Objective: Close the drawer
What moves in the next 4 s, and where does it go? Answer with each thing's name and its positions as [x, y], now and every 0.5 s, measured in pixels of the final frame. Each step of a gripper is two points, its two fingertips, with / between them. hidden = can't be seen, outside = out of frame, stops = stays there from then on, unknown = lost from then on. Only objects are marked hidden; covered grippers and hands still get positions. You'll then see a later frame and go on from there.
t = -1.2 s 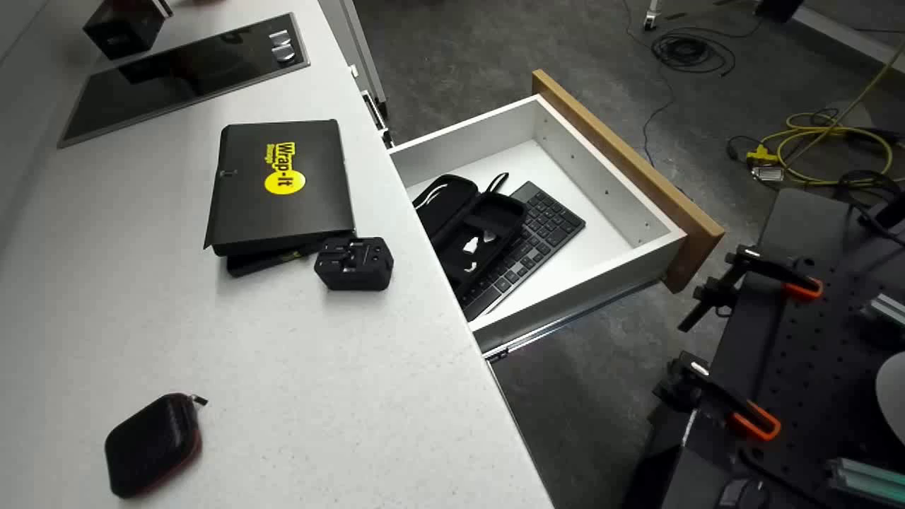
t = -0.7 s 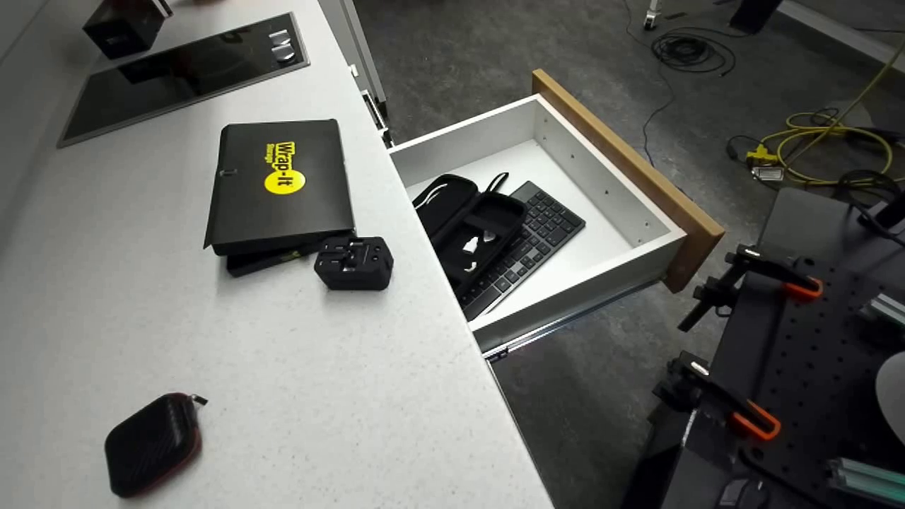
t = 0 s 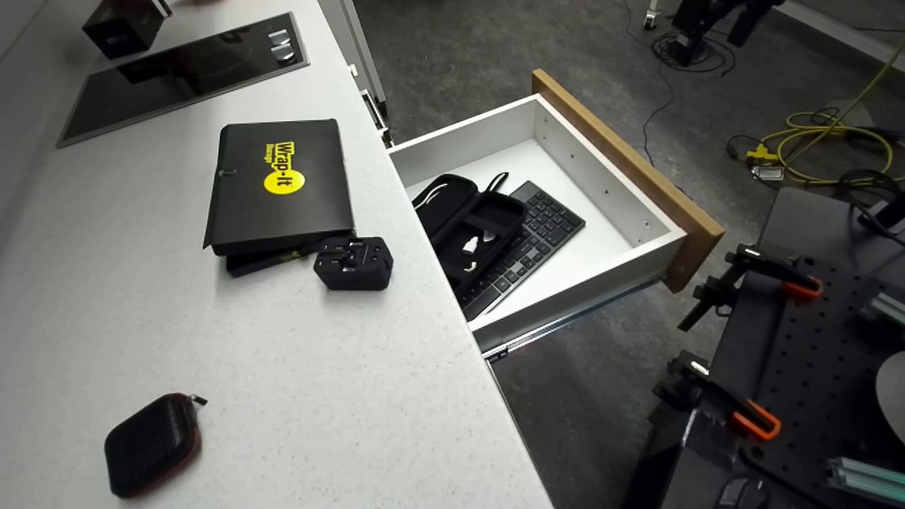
white drawer with wooden front: [534, 215] [534, 215] [534, 215] [534, 215] [515, 223] [464, 245] [448, 252] [427, 261] [366, 287]
dark grey keyboard: [492, 255] [492, 255] [492, 255] [492, 255] [473, 262] [426, 284] [410, 291] [391, 301] hidden
black zip case with strap: [458, 233] [458, 233] [458, 233] [458, 233] [440, 241] [392, 262] [376, 269] hidden hidden
gripper: [733, 42]/[683, 62] [718, 48]/[667, 66] [688, 66]/[636, 81] [659, 101]/[611, 113] [617, 130]/[573, 139] [567, 150]/[525, 159] [568, 150]/[526, 160] [550, 180]/[508, 186] [498, 217]/[456, 220]

